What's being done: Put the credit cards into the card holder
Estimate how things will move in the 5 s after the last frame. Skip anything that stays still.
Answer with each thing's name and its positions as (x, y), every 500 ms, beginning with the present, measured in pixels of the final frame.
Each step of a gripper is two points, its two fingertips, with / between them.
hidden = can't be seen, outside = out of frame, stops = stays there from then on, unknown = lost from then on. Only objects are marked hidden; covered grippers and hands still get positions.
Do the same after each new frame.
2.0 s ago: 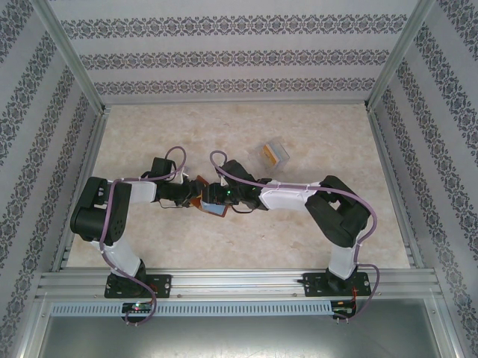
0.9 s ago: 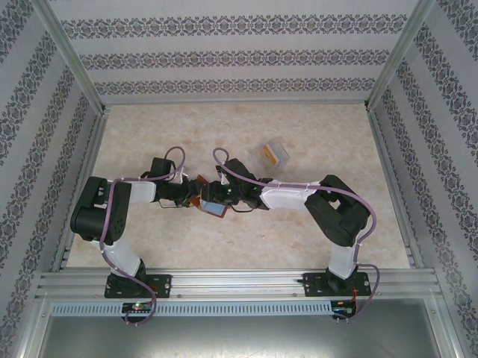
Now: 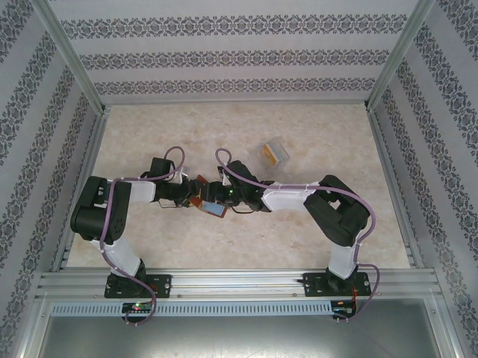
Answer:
brown leather card holder: (209, 197) (209, 197) (209, 197) (209, 197) (209, 197) (210, 197) (213, 198) (221, 201) stops
robot's left gripper: (203, 198)/(208, 193) (189, 190)/(199, 179) (189, 191)/(199, 181) (189, 193)/(197, 184) (189, 190)/(196, 182) (193, 192)/(198, 186) (195, 193)/(198, 190) (196, 195)/(201, 189) (204, 195)/(210, 190) stops
robot's right gripper: (201, 194)/(211, 197) (199, 189)/(208, 192) (198, 186)/(208, 189) (196, 188)/(206, 193) (196, 186)/(204, 191) (201, 183)/(205, 186) (207, 187)/(213, 190) (211, 199)/(220, 194) (211, 209)/(218, 198) stops

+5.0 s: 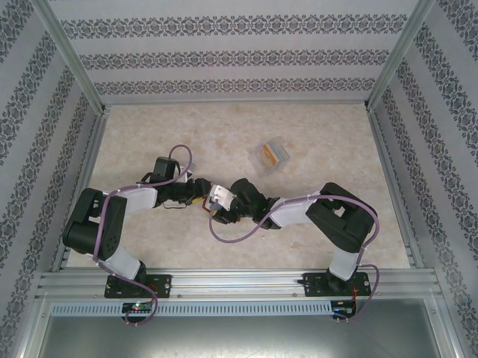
brown leather card holder: (222, 203) (223, 201) (223, 198) (225, 195) (225, 193) stops
robot's right gripper: (212, 211)/(218, 198) (214, 209)/(219, 198) (216, 205)/(220, 198) (219, 202)/(223, 196) (220, 198)/(224, 193) (220, 198)/(225, 191) (222, 196)/(228, 190) stops

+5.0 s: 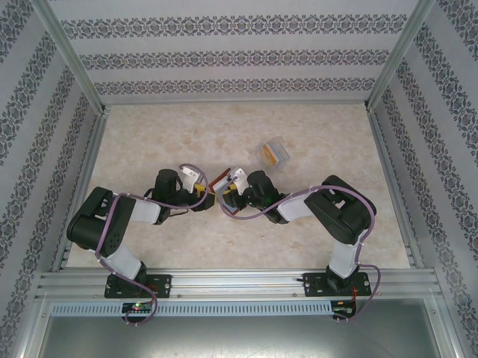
brown leather card holder: (228, 191) (228, 191) (228, 190) (229, 190) (230, 188) (232, 187) (234, 186) (235, 184) (232, 182) (230, 190) (232, 198)
yellow credit card: (205, 192) (204, 192) (205, 190) (207, 188) (206, 185) (206, 182) (205, 178) (204, 175) (201, 175) (201, 185) hidden
robot's left gripper: (208, 190)/(217, 196) (207, 190)/(215, 195) (208, 188)/(217, 193) (209, 186)/(218, 191) (215, 184)/(217, 186) (220, 189)/(220, 189) (215, 189)/(221, 190) (204, 172)/(215, 172) (204, 172)/(213, 170) (213, 177)/(214, 177) (215, 198)/(217, 197)
robot's right gripper: (223, 193)/(229, 188) (225, 192)/(230, 187) (224, 193)/(230, 188) (224, 194)/(229, 189) (224, 191)/(232, 185) (234, 183)/(239, 187) (232, 187)/(235, 190) (230, 179)/(237, 183) (227, 176)/(237, 179) (224, 179)/(233, 181) (228, 182)/(237, 185)

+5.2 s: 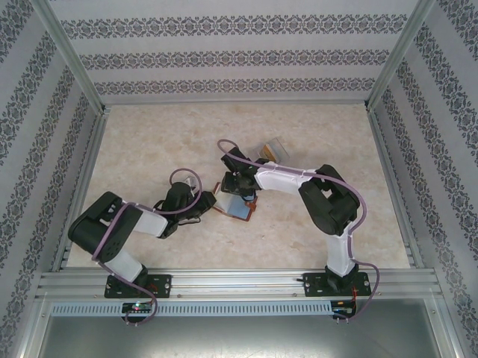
brown leather card holder: (235, 201) (224, 197) (225, 196) (228, 196) (227, 199) (228, 202) (230, 203) (227, 206) stops
robot's left gripper: (214, 199)/(216, 198) (207, 197)/(209, 195) (198, 204)/(207, 195) (181, 189)/(195, 177) (188, 196)/(202, 186) (191, 195)/(205, 187) (191, 195)/(206, 188) (191, 195)/(205, 187) (191, 195)/(205, 187) (191, 195)/(205, 187) (188, 198)/(202, 187)
robot's right gripper: (227, 188)/(236, 190) (226, 185)/(235, 187) (222, 197)/(232, 198) (222, 195)/(235, 194) (213, 196)/(229, 193) (216, 201)/(232, 196) (212, 200)/(227, 198) (204, 202)/(219, 200) (225, 192)/(241, 191) (224, 202)/(239, 204) (205, 201)/(219, 203)

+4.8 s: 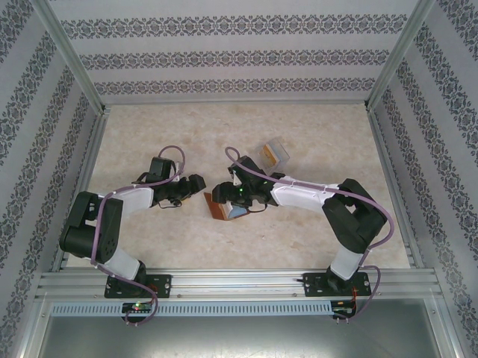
yellow credit card: (188, 194) (184, 198) (191, 209) (195, 209) (196, 209) (196, 208) (194, 205) (195, 207) stops
robot's left gripper: (191, 195)/(205, 187) (186, 200)/(198, 189) (195, 211)/(205, 202) (198, 210)/(205, 205) (198, 211)/(205, 207) (197, 209)/(207, 202) (196, 206)/(206, 198) (196, 209)/(206, 203) stops
robot's right gripper: (214, 199)/(228, 202) (198, 206)/(211, 207) (201, 212)/(213, 212) (201, 211)/(212, 211) (206, 197)/(217, 198) (208, 211)/(217, 211) (206, 214)/(214, 213) (206, 214)/(215, 212) (223, 199)/(239, 199) (230, 207)/(243, 207) (231, 206)/(241, 206)

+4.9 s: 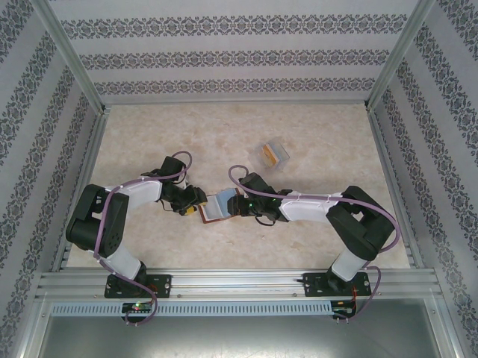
robot's right gripper: (231, 206)/(242, 206) (228, 206)/(237, 206) (219, 205)/(228, 205) (219, 204)/(229, 205) (224, 202)/(235, 202) (223, 207)/(234, 207) stops

